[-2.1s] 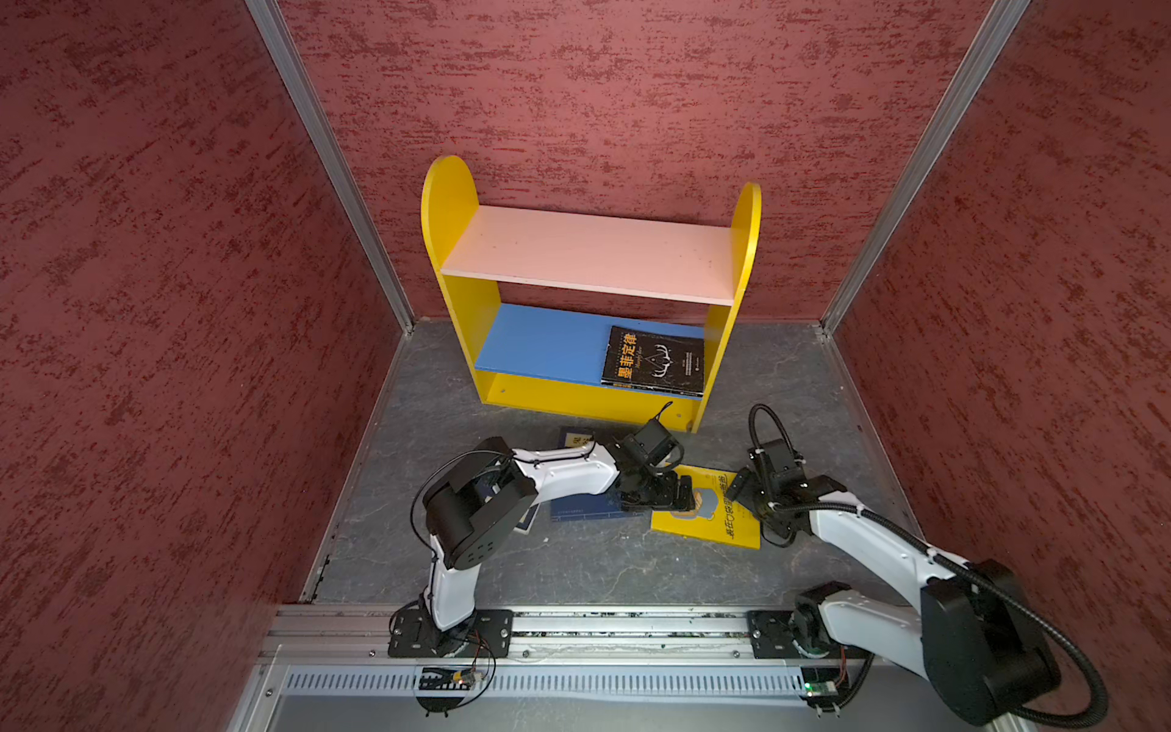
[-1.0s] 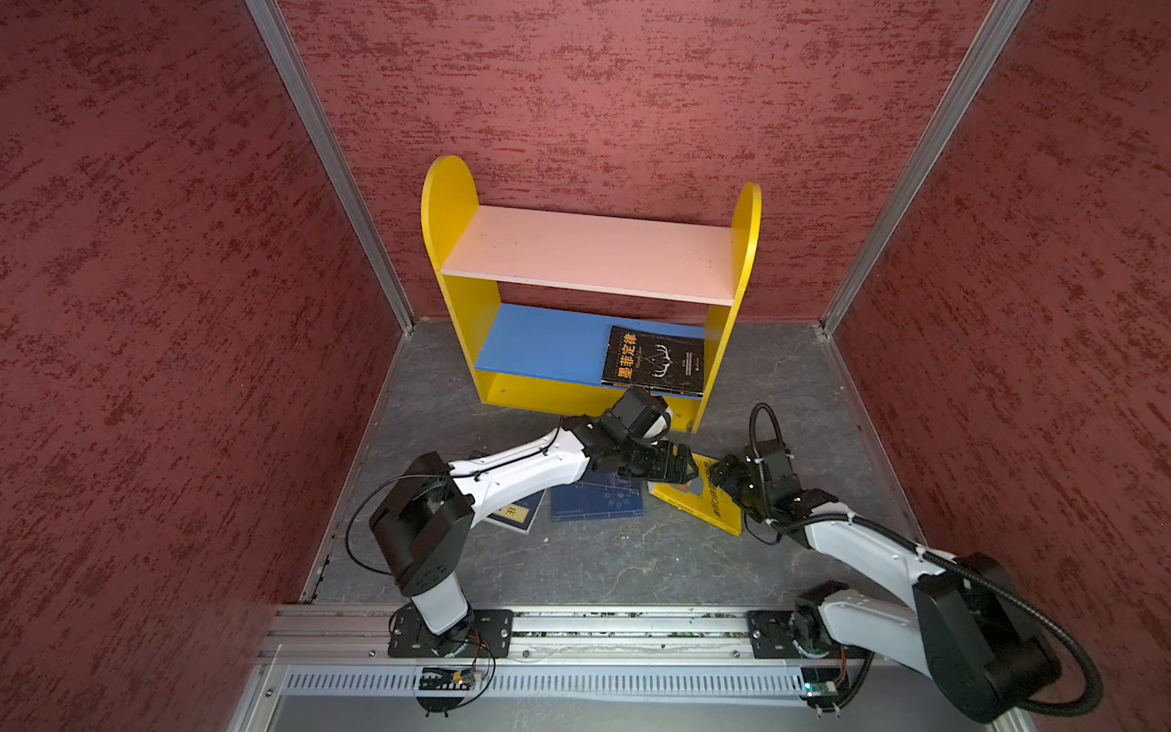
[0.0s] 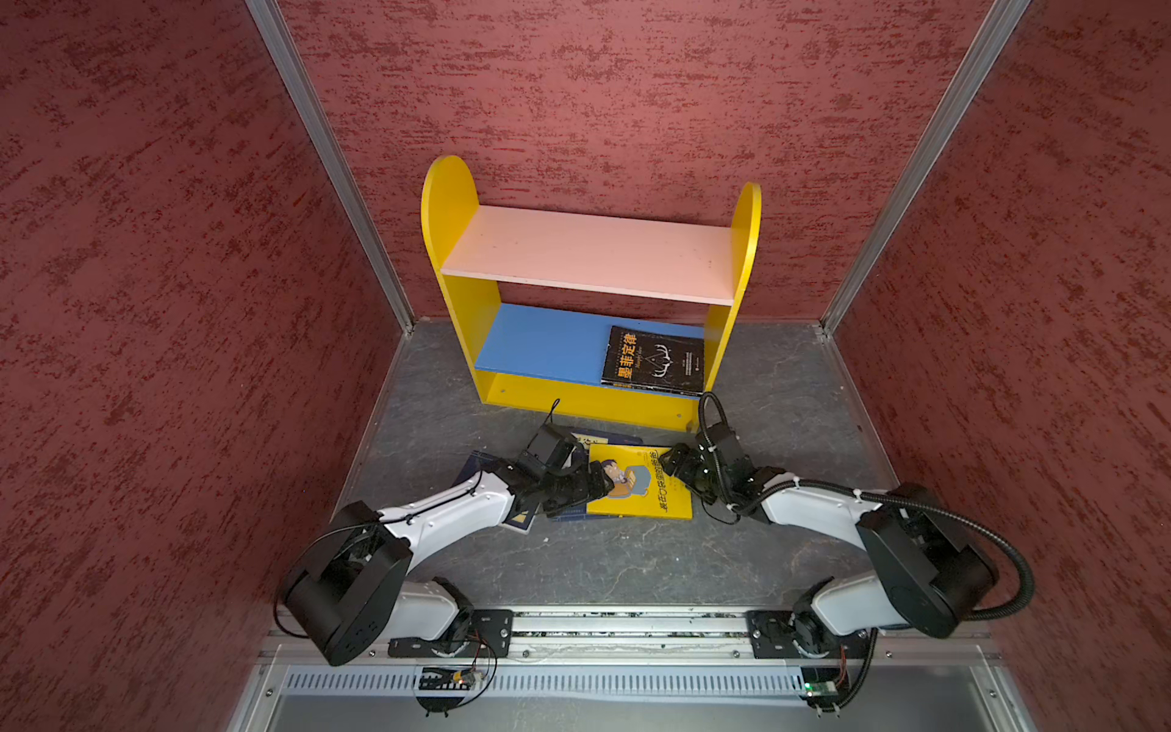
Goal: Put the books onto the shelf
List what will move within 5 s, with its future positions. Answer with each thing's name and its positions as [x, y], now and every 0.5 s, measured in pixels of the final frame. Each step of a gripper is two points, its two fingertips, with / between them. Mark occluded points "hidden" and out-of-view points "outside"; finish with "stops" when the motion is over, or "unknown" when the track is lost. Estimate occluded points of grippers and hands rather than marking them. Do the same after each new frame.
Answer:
yellow cartoon book: [639, 481] [639, 479] [635, 479] [632, 478] [630, 474] [628, 467] [615, 447] [610, 435] [616, 432] stops
robot's left gripper: [577, 500]/[612, 486] [588, 502]/[619, 488] [581, 502]/[612, 488] [588, 498]/[616, 484] [598, 487]/[609, 481] [609, 482]/[613, 479] [593, 466]/[597, 464] [583, 449]/[585, 447] [588, 448]/[589, 447] [586, 447]/[589, 444] [565, 457]/[577, 442]
robot's right gripper: [659, 461]/[685, 481] [654, 457]/[679, 476] [651, 455]/[675, 473] [651, 456]/[673, 471] [647, 452]/[667, 467] [643, 451]/[665, 468] [645, 457]/[667, 473] [653, 456]/[658, 466] [657, 455]/[656, 459] [660, 452]/[660, 454] [656, 447]/[656, 449]

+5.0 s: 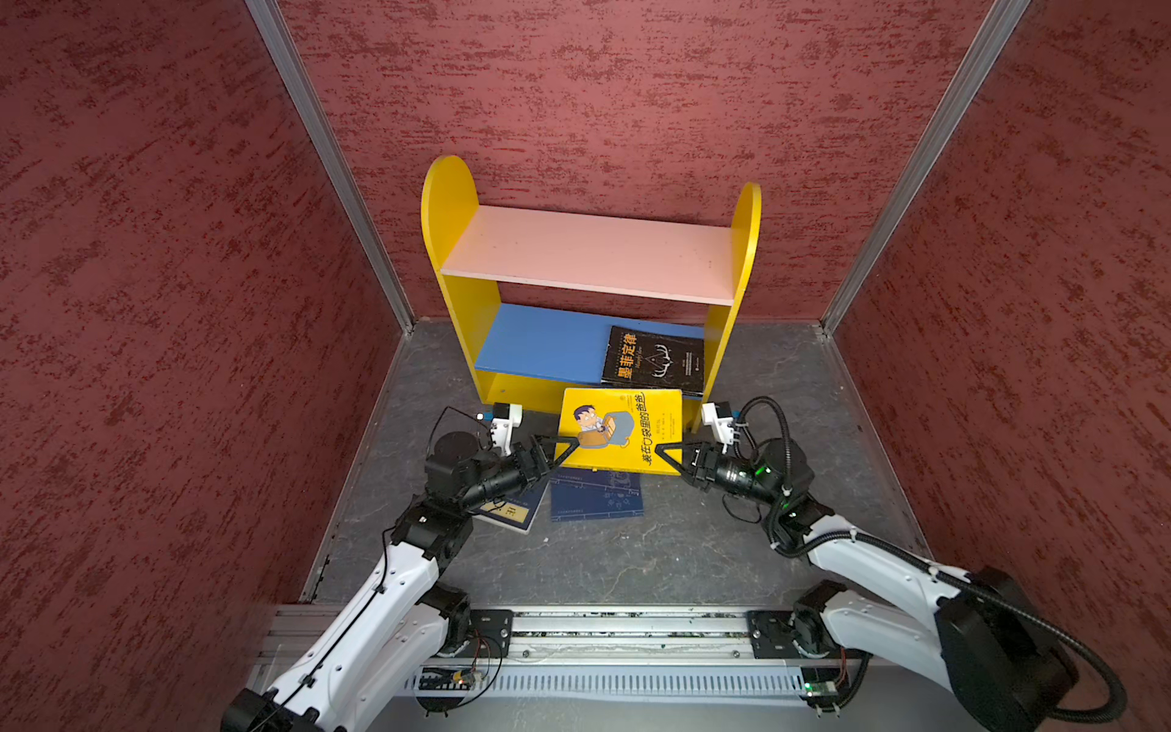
yellow cartoon book: [620, 430] [618, 424] [617, 401] [633, 369] [640, 360] [648, 350] stops
robot's left gripper: [565, 457]/[577, 442] [566, 446]/[572, 436] [572, 416]/[574, 414] [586, 374]/[588, 372] [598, 354]/[600, 352] [608, 356]/[610, 353] [614, 356]/[616, 354] stops
robot's right gripper: [656, 447]/[656, 449] [650, 443]/[650, 445] [645, 419]/[644, 423] [658, 382]/[669, 399] [695, 376]/[724, 393] [684, 369]/[720, 384] stops

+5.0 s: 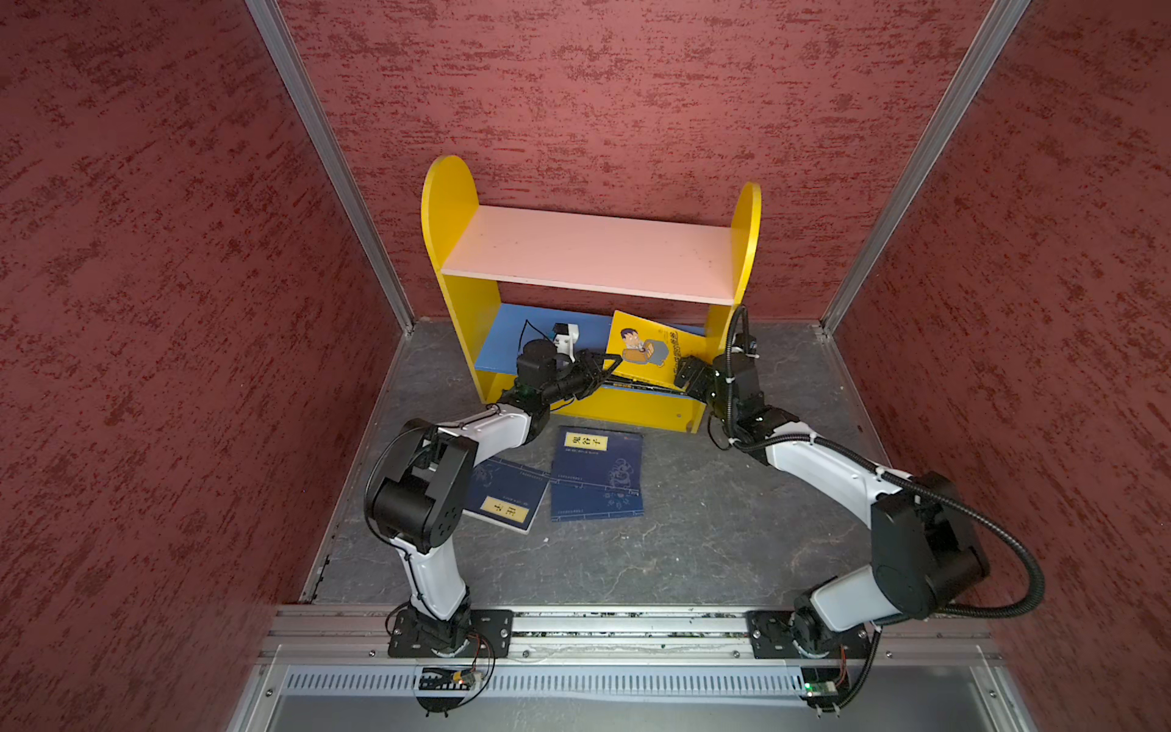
robot's left gripper: [619, 362]/[621, 359] [619, 364]/[621, 361] [602, 373]/[616, 362] [590, 376]/[611, 369] [584, 375]/[608, 372] [589, 379]/[612, 373] [596, 374]/[617, 368] [603, 370]/[623, 365] [605, 364]/[625, 358] stops
robot's right gripper: [683, 360]/[719, 377] [683, 363]/[719, 380] [682, 361]/[717, 379] [685, 365]/[722, 380] [686, 379]/[724, 387] [683, 401]/[722, 408] [680, 401]/[718, 408] [677, 396]/[714, 404] stops

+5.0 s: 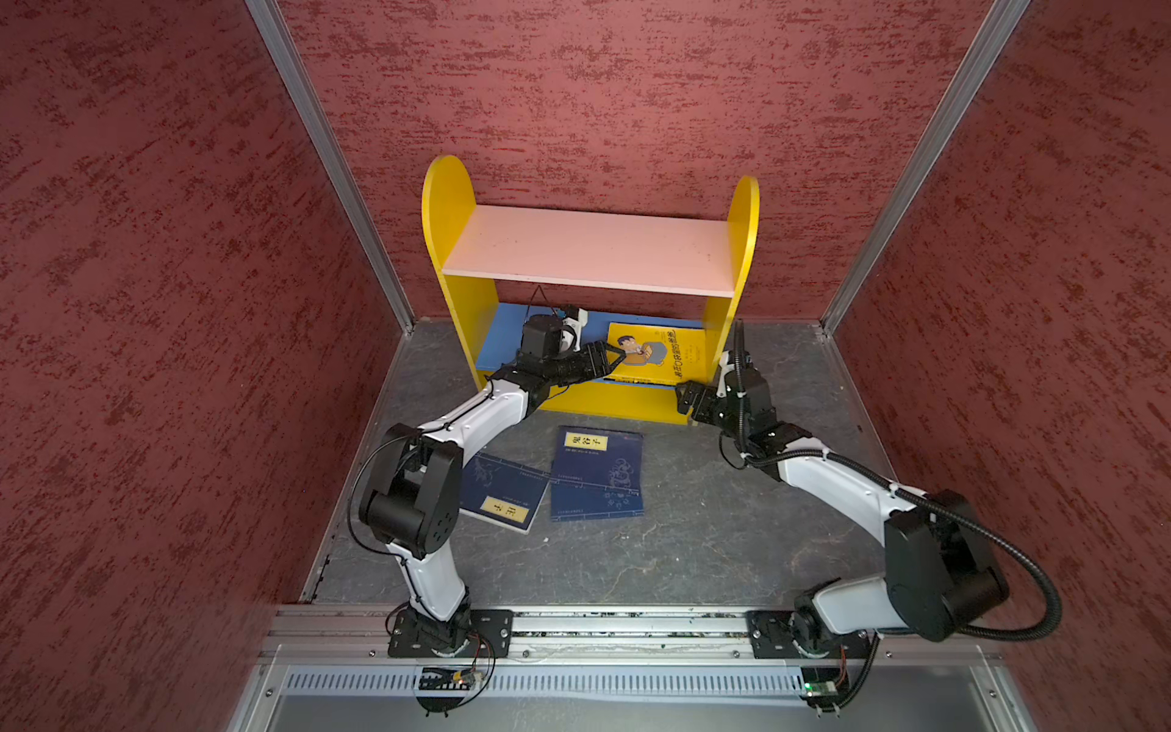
robot's left gripper: [606, 361]/[625, 355] [606, 361]/[625, 354] [606, 358]/[625, 352] [606, 358]/[626, 352] [594, 354]/[621, 345] [575, 367]/[605, 359] [550, 417]/[583, 409] [539, 469]/[573, 455] [541, 476]/[575, 459] [554, 466]/[586, 450] [563, 460]/[594, 446]
robot's right gripper: [676, 388]/[712, 397] [676, 386]/[712, 395] [677, 382]/[713, 392] [677, 381]/[713, 392] [678, 379]/[715, 390] [685, 388]/[721, 399] [690, 420]/[725, 433] [678, 454]/[712, 468] [648, 457]/[678, 469] [628, 452]/[654, 463] [622, 446]/[642, 458]

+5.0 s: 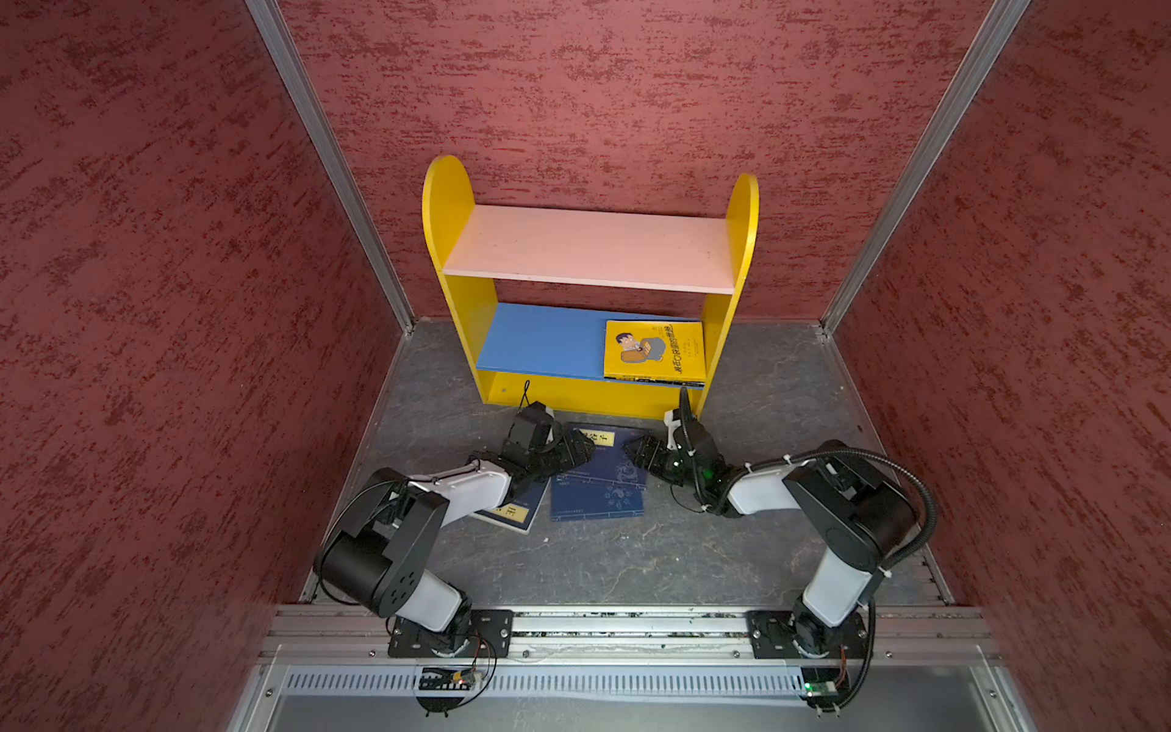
dark blue book with yellow label: [606, 454] [613, 457] [615, 456] [617, 456] [629, 447] [641, 424] [648, 409] [648, 403] [646, 399] [639, 381] [643, 348]
robot's left gripper: [563, 460]/[594, 446] [570, 462]/[601, 449] [570, 463]/[601, 449] [563, 460]/[595, 445] [537, 449]/[568, 433] [558, 444]/[578, 432] [574, 442]/[587, 432] [601, 435]/[607, 429] [602, 423]/[602, 422] [594, 392]/[594, 391] [601, 357]/[602, 356]
robot's right gripper: [622, 446]/[642, 458] [631, 453]/[645, 469] [642, 453]/[646, 461] [646, 457]/[647, 459] [659, 447]/[660, 448] [678, 425]/[679, 426] [686, 408]/[686, 410] [684, 405]/[684, 407] [684, 405]/[684, 406] [685, 366]/[692, 380] [695, 367]/[723, 383]

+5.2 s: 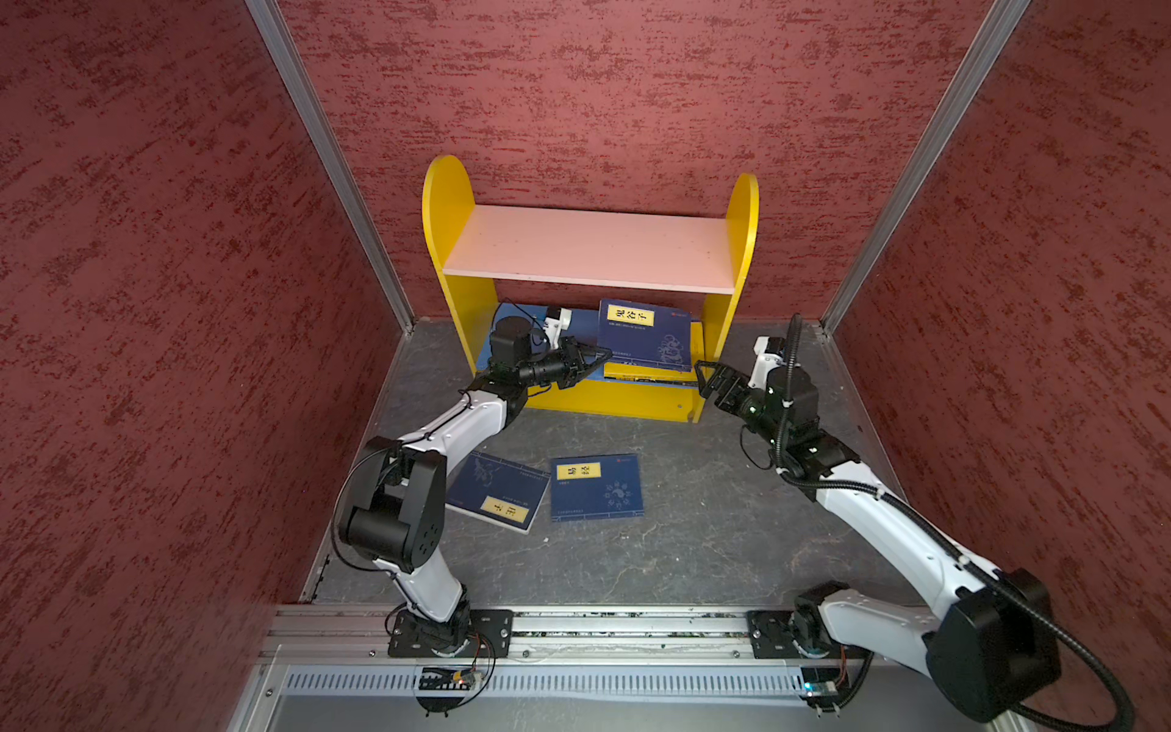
robot's left gripper: [609, 355]/[610, 354] [622, 355]/[623, 353] [630, 360]/[631, 358] [631, 358]/[633, 356] [631, 358]/[633, 356] [629, 360]/[634, 356] [607, 359]/[622, 345] [612, 358]/[629, 345] [577, 365]/[599, 353] [554, 460]/[580, 447] [545, 499]/[570, 488]
robot's right gripper: [698, 364]/[731, 379] [693, 358]/[728, 372] [687, 354]/[722, 368] [684, 353]/[719, 368] [682, 354]/[717, 369] [691, 354]/[726, 371] [694, 354]/[728, 372] [689, 352]/[725, 368] [694, 346]/[729, 357] [682, 437]/[714, 449] [648, 475]/[676, 483]

